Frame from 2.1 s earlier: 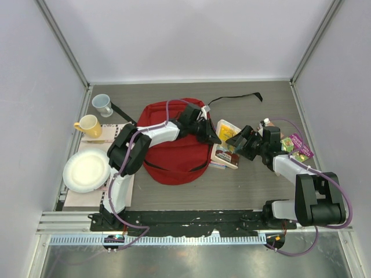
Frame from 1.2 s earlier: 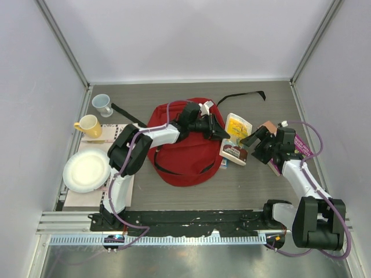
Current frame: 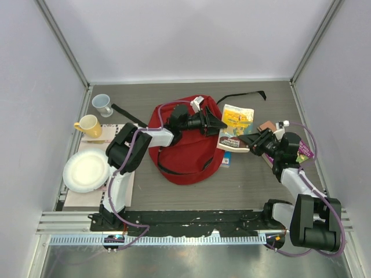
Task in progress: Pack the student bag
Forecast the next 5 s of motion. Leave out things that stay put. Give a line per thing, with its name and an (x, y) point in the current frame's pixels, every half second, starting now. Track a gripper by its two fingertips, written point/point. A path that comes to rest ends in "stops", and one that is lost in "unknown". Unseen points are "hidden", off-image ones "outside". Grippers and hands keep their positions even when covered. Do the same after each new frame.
yellow paperback book: (236, 128) (240, 115) (226, 111) (211, 107) (205, 105) (204, 107) (199, 109) (191, 108) (188, 103) (185, 101) (185, 101)
robot's left gripper: (225, 131)/(227, 126) (215, 127)/(225, 121) (198, 115)/(211, 111) (189, 112)/(200, 108) (196, 108)/(204, 105) (196, 109)/(200, 107) (194, 111)/(196, 111) (185, 109)/(188, 107) (184, 103)/(186, 101) (183, 104)/(184, 102) (181, 104)/(182, 102)
robot's right gripper: (239, 137)/(240, 140) (243, 123)/(244, 125) (215, 120)/(216, 121) (213, 113)/(212, 114) (213, 110)/(211, 112) (213, 115)/(211, 117) (212, 119)/(215, 121) (214, 125)/(221, 132) (199, 123)/(204, 131) (193, 112)/(194, 119) (191, 114)/(191, 116)

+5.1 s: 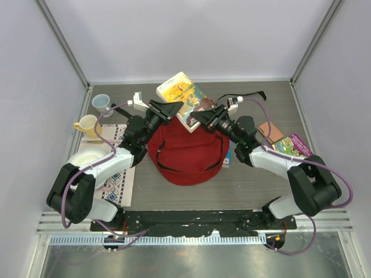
yellow paperback book: (185, 101) (192, 115) (195, 122) (197, 125) (199, 127) (206, 125) (235, 120) (264, 120) (259, 123) (257, 123) (256, 123)
robot's left gripper: (181, 104)/(182, 102) (165, 114)/(177, 109) (160, 120)/(175, 115) (160, 120)/(175, 115) (160, 120)/(175, 116) (159, 123)/(175, 120) (180, 142)/(195, 149) (201, 158)/(212, 166) (206, 165)/(213, 169) (208, 163)/(214, 166) (210, 161)/(215, 164)
robot's right gripper: (191, 114)/(191, 117) (194, 122)/(196, 124) (198, 130)/(201, 132) (200, 131)/(203, 134) (201, 133)/(205, 135) (203, 132)/(206, 135) (238, 126)/(242, 129) (258, 128)/(262, 132) (255, 129)/(259, 133) stops

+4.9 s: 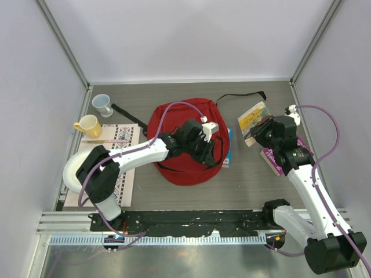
red backpack: (188, 142) (188, 142) (188, 142) (188, 142) (187, 141) (187, 141) (187, 140) (185, 139) (185, 138) (186, 136) (185, 134)
yellow paperback book: (256, 123) (259, 120) (262, 116) (259, 116) (235, 128) (225, 152) (212, 146) (195, 144) (188, 137) (185, 124) (183, 121)
robot's left gripper: (210, 161)/(215, 164) (211, 164)/(213, 166) (210, 160)/(210, 160) (202, 111)/(202, 111) (197, 105)/(197, 105) (202, 107)/(202, 107) (205, 105)/(205, 105) (209, 105)/(209, 105) (211, 106)/(211, 106) (212, 107)/(212, 107) (205, 111)/(205, 111)
robot's right gripper: (252, 129)/(256, 133) (252, 130)/(256, 133) (252, 130)/(256, 134) (259, 119)/(263, 122) (241, 138)/(244, 139) (231, 160)/(233, 163) (221, 146)/(223, 150) (201, 146)/(203, 149) (193, 140)/(195, 144) (191, 128)/(192, 132) (188, 125)/(190, 129)

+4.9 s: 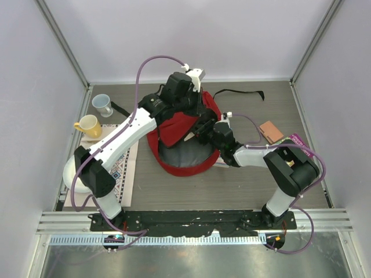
robot's left gripper: (205, 110)/(205, 110) (204, 114)/(204, 114) (202, 116)/(202, 116) (201, 115)/(201, 115) (203, 116)/(203, 116) (203, 116)/(203, 116) (200, 117)/(200, 117) (200, 117)/(200, 117) (199, 117)/(199, 117) (191, 119)/(191, 119) (180, 132)/(195, 132)
robot's right gripper: (188, 126)/(190, 129) (180, 130)/(182, 133) (186, 132)/(191, 142) (190, 140)/(192, 143) (187, 129)/(189, 132) (179, 131)/(182, 138) (180, 138)/(186, 148) (178, 134)/(179, 137) (179, 135)/(184, 146) (190, 140)/(199, 149) (231, 140)/(244, 151)

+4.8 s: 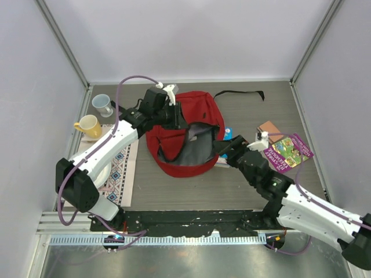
red backpack: (185, 134) (185, 134) (185, 134) (183, 132) (179, 128) (176, 126) stops
blue paperback book: (217, 147) hidden hidden (217, 147) (217, 147) (219, 146) (221, 144) (221, 144) (221, 144) (222, 143) (225, 142)
robot's left gripper: (183, 125)/(187, 125) (210, 135)/(226, 141) (223, 171)/(239, 175) (213, 163)/(229, 166) (200, 158)/(217, 162) (201, 159)/(218, 163) (208, 162)/(222, 164) (210, 160)/(219, 161) (216, 154)/(224, 153) (212, 156)/(219, 155) (218, 154)/(218, 154)
robot's right gripper: (214, 142)/(225, 150) (243, 143)/(255, 156) (247, 142)/(257, 154) (240, 147)/(249, 158) (235, 150)/(244, 160) (228, 152)/(237, 161) (229, 151)/(236, 158) (232, 153)/(237, 157) (232, 153)/(236, 157) (232, 153)/(236, 157) (230, 150)/(241, 159)

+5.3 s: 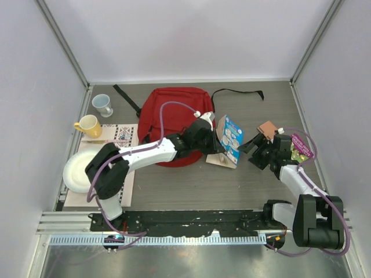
blue paperback book: (227, 142) (230, 136) (229, 133) (229, 133) (229, 131) (228, 126) (227, 123) (223, 122) (206, 110) stops
robot's left gripper: (223, 149)/(223, 149) (225, 144)/(225, 144) (231, 137)/(231, 137) (228, 137)/(229, 137) (207, 137)/(222, 135) (206, 133)/(219, 129) (217, 128)/(226, 125) (218, 124)/(220, 123) (202, 112)/(204, 111) (204, 112)/(206, 111) (206, 112)/(207, 111)
robot's right gripper: (239, 148)/(249, 159) (234, 143)/(238, 154) (237, 138)/(238, 145) (239, 139)/(239, 142) (239, 136)/(239, 139) (239, 131)/(239, 134) (241, 127)/(240, 130) (240, 125)/(238, 133) (236, 132)/(239, 142) (215, 131)/(217, 140) (212, 123)/(211, 129)

